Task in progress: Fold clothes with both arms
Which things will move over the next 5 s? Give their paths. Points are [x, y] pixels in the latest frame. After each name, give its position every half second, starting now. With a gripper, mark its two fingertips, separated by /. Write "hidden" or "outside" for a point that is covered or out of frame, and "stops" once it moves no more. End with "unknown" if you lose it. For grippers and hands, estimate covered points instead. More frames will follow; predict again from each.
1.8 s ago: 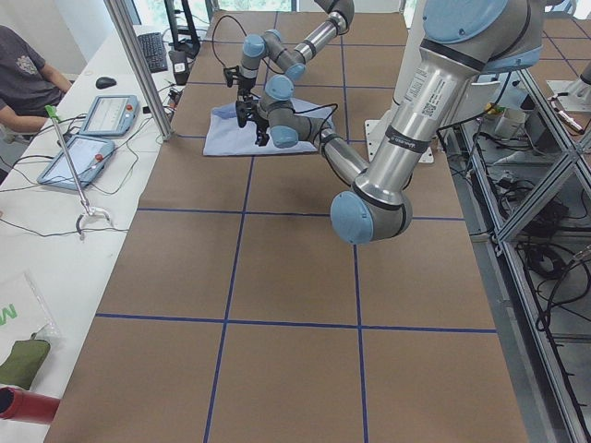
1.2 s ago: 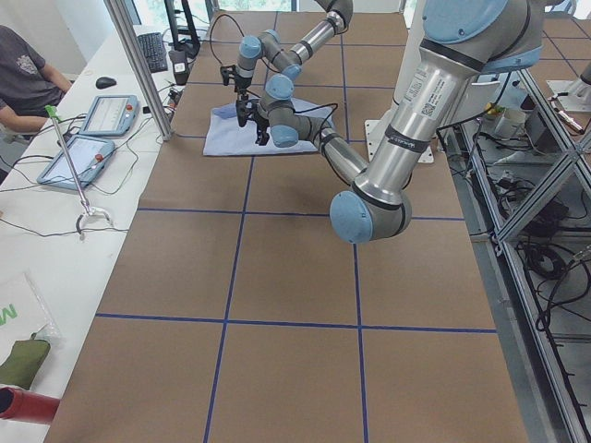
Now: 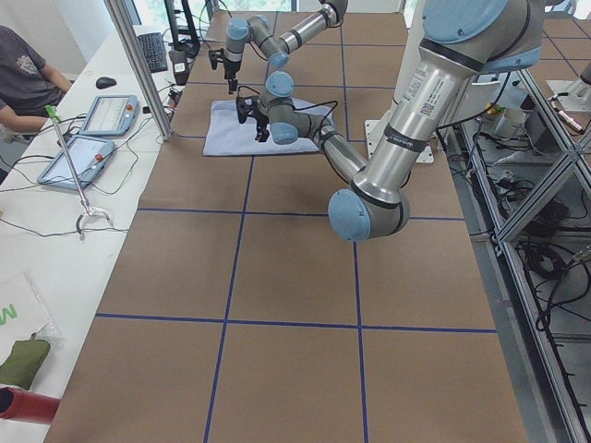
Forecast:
robot's right gripper: [231, 93]/[227, 78] [237, 102]/[233, 89] [243, 106]/[240, 93] [243, 101]/[239, 88] [242, 96]/[238, 82] [244, 87]/[241, 76] [259, 97]/[255, 86] [267, 100]/[264, 90] [269, 99]/[267, 89] stops

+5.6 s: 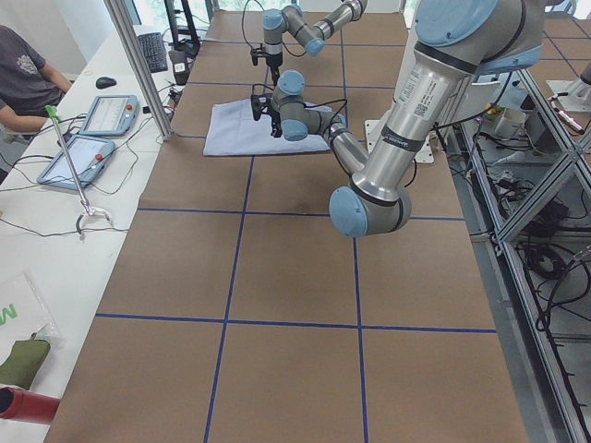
robot's left gripper: [270, 134]/[267, 113] [301, 136]/[295, 116] [321, 144]/[315, 126] [331, 149]/[325, 132] [330, 150]/[325, 136] [328, 152]/[324, 140] [329, 151]/[325, 140] [329, 150]/[325, 140] [329, 150]/[325, 141] [327, 146]/[327, 146] [327, 142]/[327, 142]
robot's right gripper: [277, 93]/[274, 82] [289, 87]/[288, 77] [300, 88]/[300, 79] [304, 88]/[304, 79] [304, 88]/[305, 79] [304, 88]/[305, 79] [304, 88]/[305, 79] [304, 88]/[305, 79] [304, 88]/[305, 79] [304, 88]/[305, 79] [308, 93]/[310, 85]

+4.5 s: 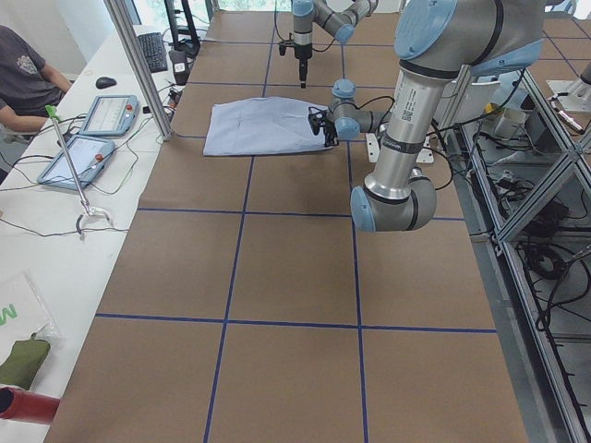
robot's right gripper: [304, 88]/[305, 79] [309, 94]/[311, 85] [318, 106]/[322, 97] [321, 112]/[328, 103] [323, 113]/[330, 104] [325, 116]/[332, 106] [326, 116]/[333, 106] [326, 117]/[333, 107] [326, 118]/[333, 108] [327, 117]/[332, 110] [328, 114]/[329, 114]

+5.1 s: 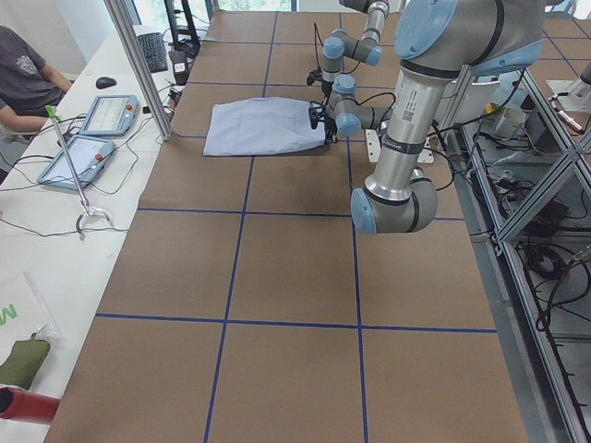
light blue shirt: [268, 126] [268, 126] [275, 126] [286, 125] [293, 126] [300, 128] [304, 130] [299, 135] [296, 137] stops
robot's left gripper: [327, 143]/[327, 143] [327, 141]/[327, 141] [331, 134]/[331, 134] [341, 123]/[341, 122] [358, 110]/[358, 110] [363, 105]/[363, 104] [345, 113]/[345, 113] [320, 122]/[320, 122] [303, 133]/[303, 133] [292, 139]/[292, 139] [287, 139]/[287, 139]
robot's right gripper: [328, 114]/[328, 114] [328, 113]/[328, 113] [334, 108]/[334, 108] [343, 95]/[343, 95] [351, 81]/[352, 81] [346, 76]/[347, 76] [324, 79]/[324, 78] [310, 85]/[310, 85] [299, 91]/[299, 91] [285, 96]/[285, 96] [277, 103]/[278, 103]

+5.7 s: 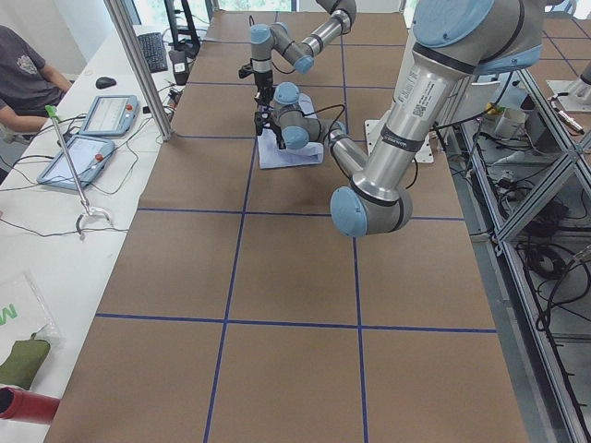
robot's left gripper: [279, 146]/[279, 146] [274, 149]/[273, 145] [259, 157]/[257, 138] [244, 165]/[243, 144] [238, 172]/[238, 151] [238, 175]/[238, 154] [238, 176]/[237, 155] [232, 181]/[233, 160] [211, 214]/[219, 192] [199, 275]/[217, 250] [199, 316]/[217, 286]
robot's right gripper: [268, 113]/[268, 112] [263, 115]/[265, 114] [258, 112]/[267, 105] [277, 129]/[282, 120] [282, 141]/[283, 130] [268, 148]/[267, 134] [250, 149]/[250, 136] [234, 126]/[235, 113] [230, 99]/[232, 86] [242, 47]/[241, 36] [268, 12]/[266, 3]

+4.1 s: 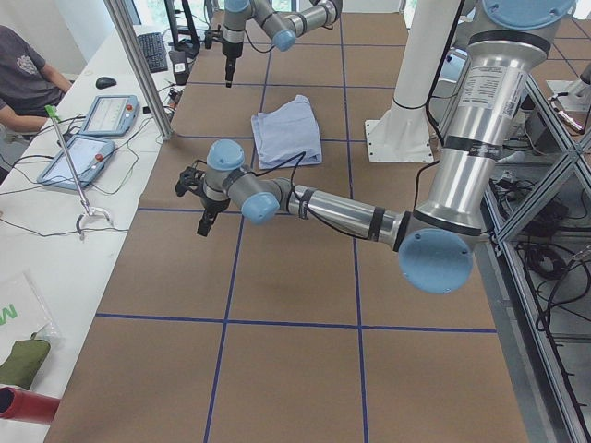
robot's left gripper: [207, 226]/[217, 204] [200, 286]/[218, 261] [198, 319]/[216, 288] [223, 352]/[237, 317] [232, 346]/[243, 312] [250, 315]/[257, 283] [262, 324]/[273, 293] [261, 333]/[273, 301] stops
robot's right gripper: [230, 92]/[232, 79] [248, 35]/[246, 25] [272, 11]/[271, 2] [286, 9]/outside [292, 11]/[294, 2] [293, 12]/[296, 3] [294, 8]/[297, 0] [298, 7]/[300, 0] [302, 9]/[304, 2] stops

